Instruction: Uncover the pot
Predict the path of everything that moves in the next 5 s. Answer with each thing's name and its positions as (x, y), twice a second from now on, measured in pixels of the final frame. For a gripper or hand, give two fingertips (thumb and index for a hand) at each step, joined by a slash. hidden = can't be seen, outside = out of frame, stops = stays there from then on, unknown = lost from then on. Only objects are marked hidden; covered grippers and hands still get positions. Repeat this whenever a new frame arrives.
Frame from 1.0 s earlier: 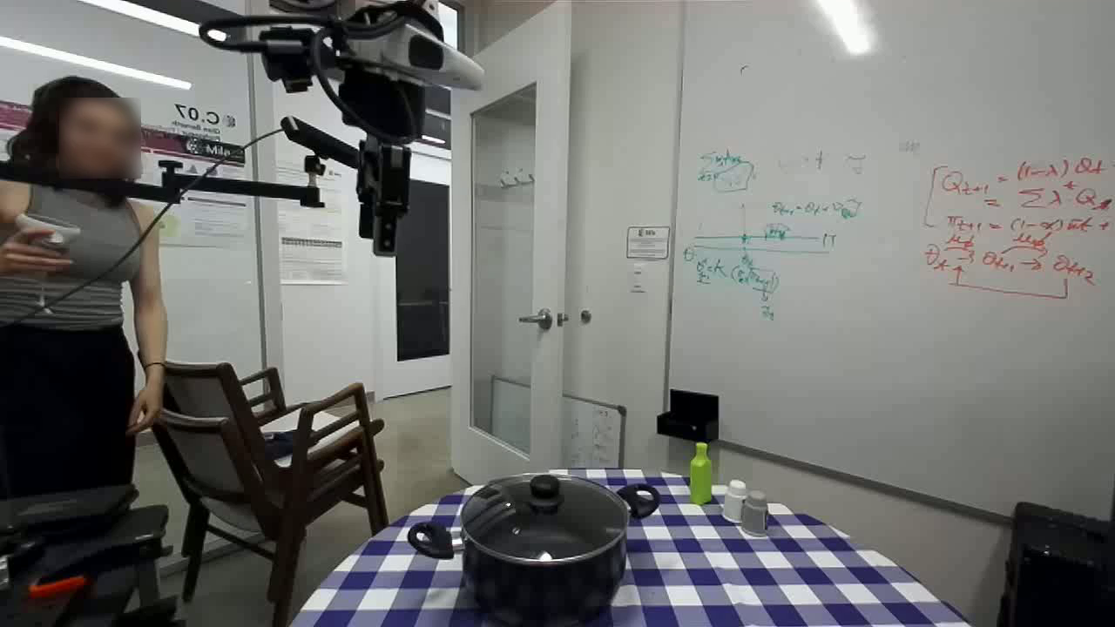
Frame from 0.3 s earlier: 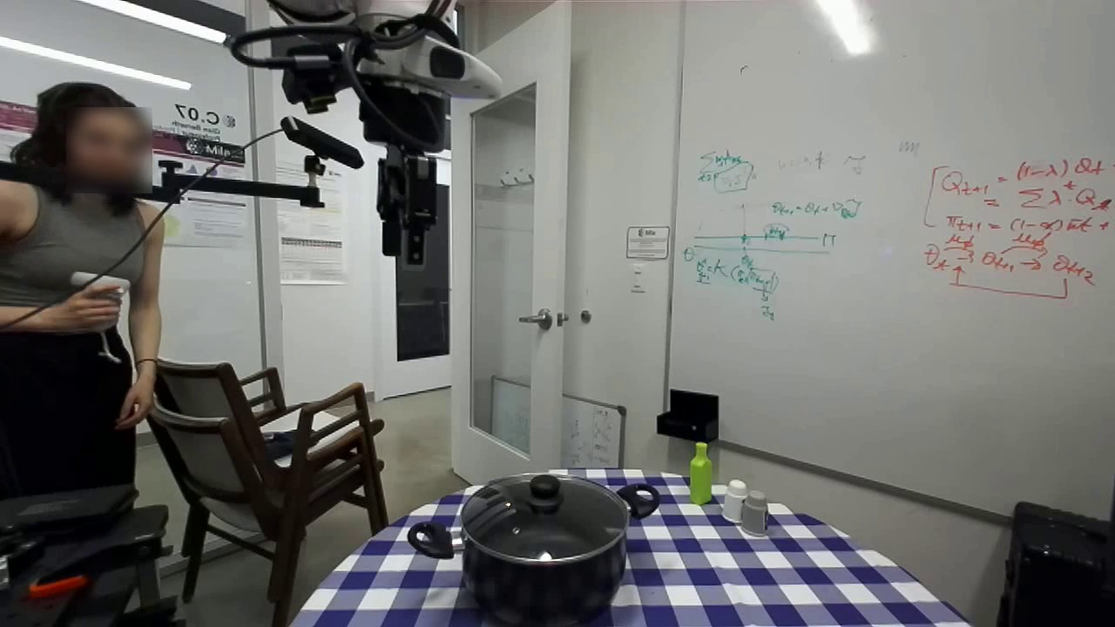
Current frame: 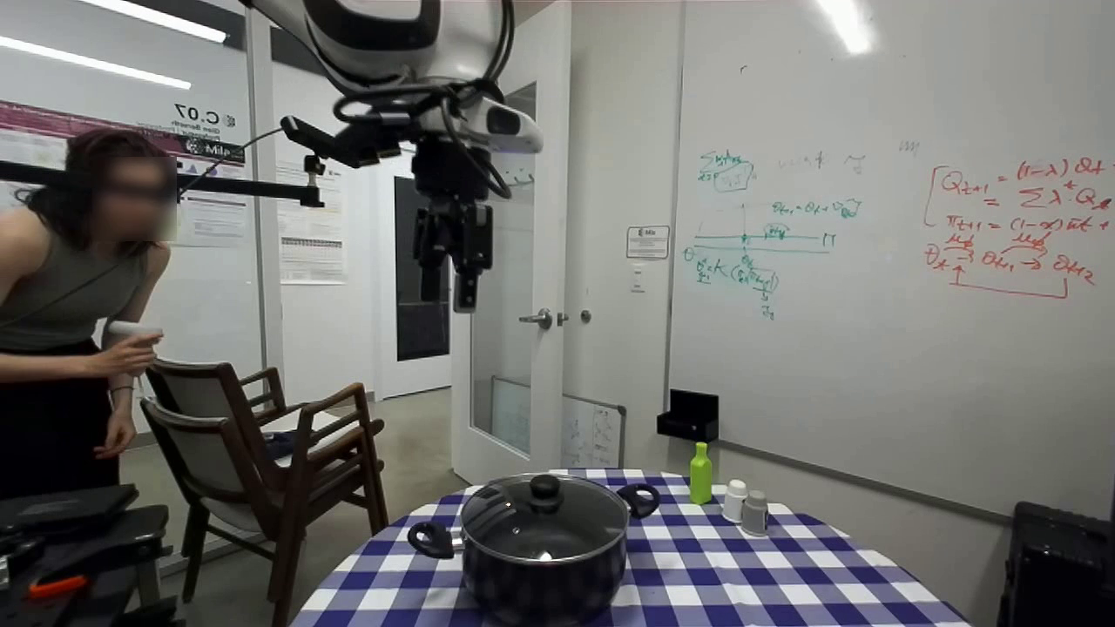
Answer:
glass pot lid with black knob: (545, 516) (545, 516) (545, 516) (545, 516) (545, 516) (545, 516) (545, 516) (545, 516) (544, 508) (553, 453) (548, 484)
hand on the left: (145, 338)/(157, 355) (166, 387)/(175, 397) (152, 388)/(160, 402) (136, 406)/(143, 417) (131, 411)/(139, 418) (125, 411)/(134, 417) (118, 412)/(127, 420) (112, 410)/(122, 419) (117, 354)/(128, 366) (110, 322)/(123, 336) (82, 349)/(96, 364)
hand on the right: (105, 442)/(96, 456) (99, 476)/(91, 488) (94, 482)/(89, 493) (104, 480)/(105, 491) (105, 479)/(109, 490) (103, 479)/(108, 489) (103, 479)/(108, 489) (101, 478)/(99, 489) (100, 440)/(93, 454) (122, 420)/(118, 433) (124, 416)/(120, 429)
gripper: (463, 312)/(430, 303) (551, 406)/(499, 396) (594, 449)/(542, 438) (580, 462)/(533, 443) (571, 499)/(525, 475) (575, 496)/(529, 473) (573, 497)/(526, 475) (561, 506)/(531, 491) (557, 498)/(531, 486) (571, 436)/(544, 427) (578, 405)/(554, 392)

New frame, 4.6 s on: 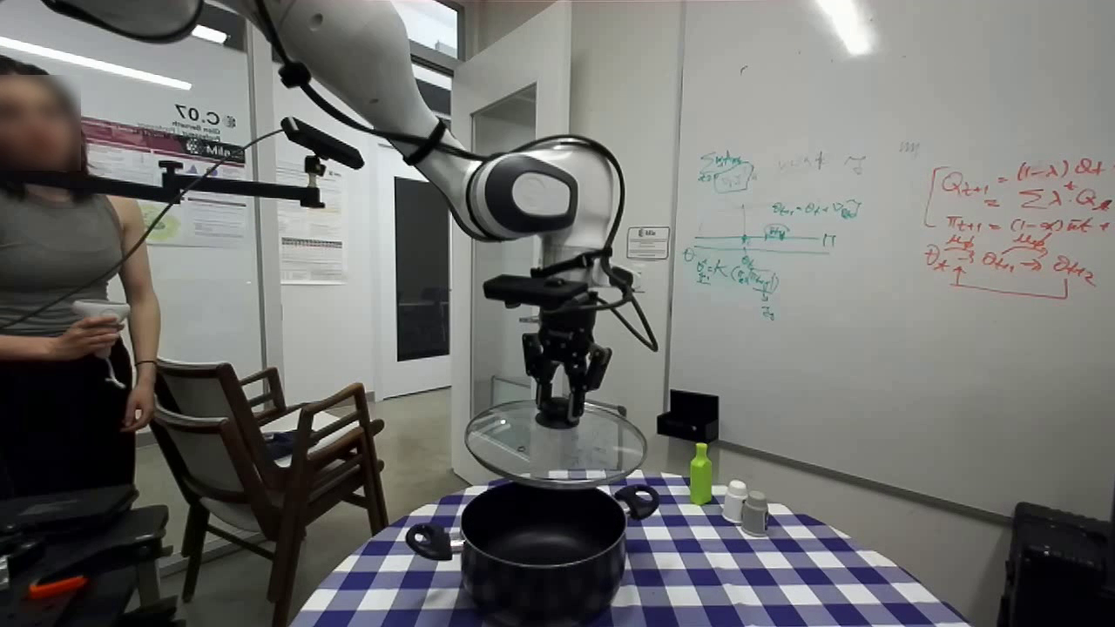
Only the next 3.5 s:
glass pot lid with black knob: (556, 441) (546, 495) (536, 548) hidden hidden hidden hidden hidden
hand on the left: (108, 317)/(122, 331) (75, 357)/(90, 373) (43, 397)/(58, 414) (26, 425)/(43, 442) (13, 451)/(31, 468) (4, 470)/(22, 489) outside outside
gripper: (573, 421)/(546, 412) (578, 415)/(555, 399) (554, 512)/(540, 486) outside/(492, 593) outside outside outside outside

